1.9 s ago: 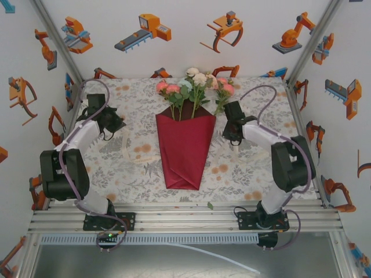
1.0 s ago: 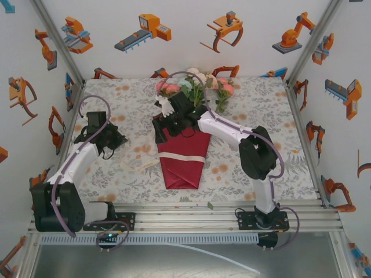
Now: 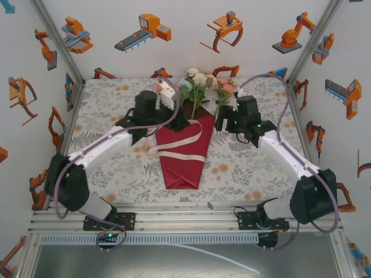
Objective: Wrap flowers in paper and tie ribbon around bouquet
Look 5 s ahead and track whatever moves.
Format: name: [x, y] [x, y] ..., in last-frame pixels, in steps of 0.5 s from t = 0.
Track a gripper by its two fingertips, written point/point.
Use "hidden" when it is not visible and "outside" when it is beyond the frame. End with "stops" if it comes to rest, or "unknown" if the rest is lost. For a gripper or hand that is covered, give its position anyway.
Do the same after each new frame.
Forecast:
robot's left gripper: [181, 108]/[190, 114] [164, 116]/[174, 125] [189, 141]/[193, 152] [195, 152]/[197, 158] [198, 146]/[198, 146] [199, 136]/[199, 136] [198, 126]/[198, 126] [198, 128]/[198, 128] [197, 127]/[197, 127] [191, 127]/[194, 130] [137, 118]/[144, 115]
robot's right gripper: [220, 116]/[234, 118] [191, 115]/[199, 113] [194, 103]/[194, 103] [195, 106]/[195, 106] [197, 122]/[197, 122] [209, 126]/[215, 128] [195, 144]/[202, 148] [194, 141]/[202, 146] [199, 144]/[199, 144] [223, 125]/[223, 125] [231, 130]/[231, 130]

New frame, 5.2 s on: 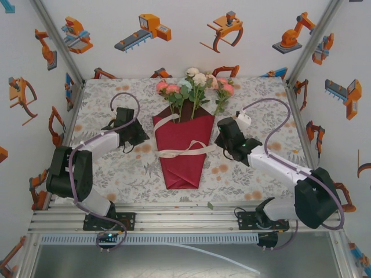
flower bouquet in red paper: [186, 128] [186, 128] [188, 127] [189, 121] [190, 122] [190, 123] [190, 123] [190, 123] [190, 122] [190, 120] [182, 118]
cream ribbon: [183, 147] [183, 147] [183, 142] [183, 152] [183, 155] [185, 155] [185, 155] [186, 155] [188, 154] [190, 152] [181, 155]
robot's left gripper: [139, 132]/[144, 129] [145, 149]/[150, 143] [132, 136]/[132, 136] [99, 155]/[99, 155] [91, 157]/[91, 157] [134, 121]/[146, 127] [136, 138]/[147, 152] [142, 145]/[151, 159] [161, 146]/[166, 157] [158, 145]/[158, 145] [147, 141]/[147, 141]
robot's right gripper: [226, 131]/[226, 131] [222, 130]/[222, 130] [243, 119]/[243, 119] [275, 150]/[275, 150] [290, 151]/[290, 151] [230, 129]/[248, 123] [204, 160]/[204, 145] [202, 155]/[202, 155] [200, 150]/[200, 150] [208, 149]/[208, 149] [222, 151]/[222, 151]

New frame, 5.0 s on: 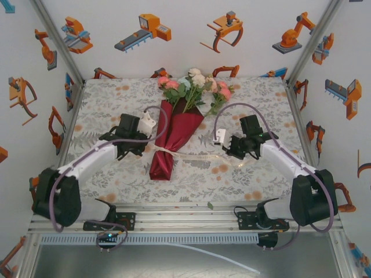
flower bouquet in red paper: [182, 118] [182, 118] [183, 118] [187, 120] stops
cream ribbon: [181, 155] [181, 155] [183, 155] [189, 154] [194, 155] [193, 155] [193, 153] [189, 151] [184, 148] [179, 145] [180, 146]
robot's left gripper: [147, 141]/[147, 141] [153, 139]/[153, 139] [155, 135]/[155, 135] [170, 135]/[171, 136] [155, 137]/[161, 145] [146, 148]/[151, 159] [149, 152]/[149, 152] [145, 125]/[145, 125] [146, 124]/[146, 124] [142, 130]/[142, 130] [167, 126]/[167, 126]
robot's right gripper: [222, 151]/[222, 151] [202, 162]/[203, 146] [183, 157]/[183, 157] [198, 147]/[198, 147] [201, 147]/[201, 147] [203, 147]/[203, 147] [203, 147]/[203, 147] [198, 135]/[198, 135] [164, 113]/[172, 109] [182, 118]/[193, 115] [196, 115]/[208, 112]

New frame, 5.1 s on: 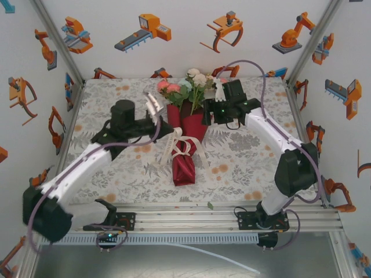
robot's left gripper: [174, 122]/[174, 122] [174, 118]/[174, 118] [188, 113]/[188, 113] [189, 112]/[193, 117] [154, 100]/[161, 102] [161, 118]/[170, 116] [169, 124]/[169, 124] [165, 119]/[165, 119] [170, 126]/[170, 126] [178, 136]/[178, 136] [169, 131]/[169, 131]
robot's right gripper: [203, 113]/[216, 112] [193, 121]/[203, 120] [203, 115]/[215, 115] [203, 117]/[214, 117] [198, 120]/[209, 120] [191, 134]/[198, 135] [194, 140]/[194, 140] [188, 115]/[188, 115] [184, 115]/[184, 115] [182, 114]/[186, 115] [183, 128]/[189, 128]

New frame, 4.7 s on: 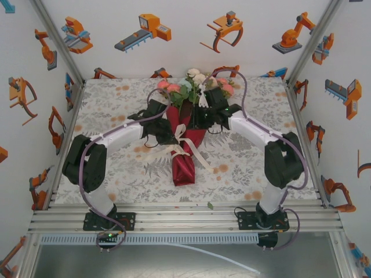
robot's left gripper: [174, 134]/[174, 134] [171, 133]/[171, 133] [168, 132]/[168, 132] [168, 133]/[168, 133] [174, 139]/[174, 139] [176, 142]/[176, 142] [180, 141]/[180, 141] [184, 142]/[184, 142] stops
robot's right gripper: [188, 119]/[193, 119] [176, 138]/[182, 137] [177, 141]/[180, 141] [177, 141]/[177, 141] [176, 136]/[176, 136] [176, 137]/[176, 137] [176, 136]/[177, 136] [184, 131]/[187, 132] [189, 140]/[194, 140] [188, 138]/[191, 138] [186, 138]/[189, 138]

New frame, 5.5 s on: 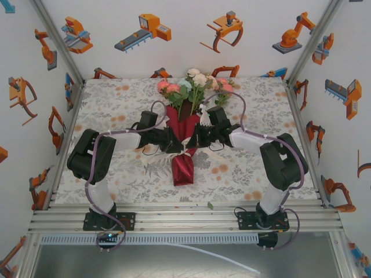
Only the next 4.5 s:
robot's left gripper: [181, 144]/[184, 141] [178, 137]/[181, 135] [184, 137]/[188, 137] [185, 137]/[190, 137] [186, 139]/[186, 139] [183, 140]/[183, 140] [183, 140]/[183, 140] [183, 140]/[183, 140] [183, 139]/[183, 139] [177, 134]/[177, 134]
robot's right gripper: [188, 138]/[188, 138] [191, 140]/[191, 140] [191, 139]/[191, 139] [190, 139]/[190, 139] [192, 140]/[192, 140] [189, 140]/[194, 140] [185, 138]/[188, 139] [185, 141]/[189, 142] [187, 142]/[187, 142] [199, 139]/[199, 139]

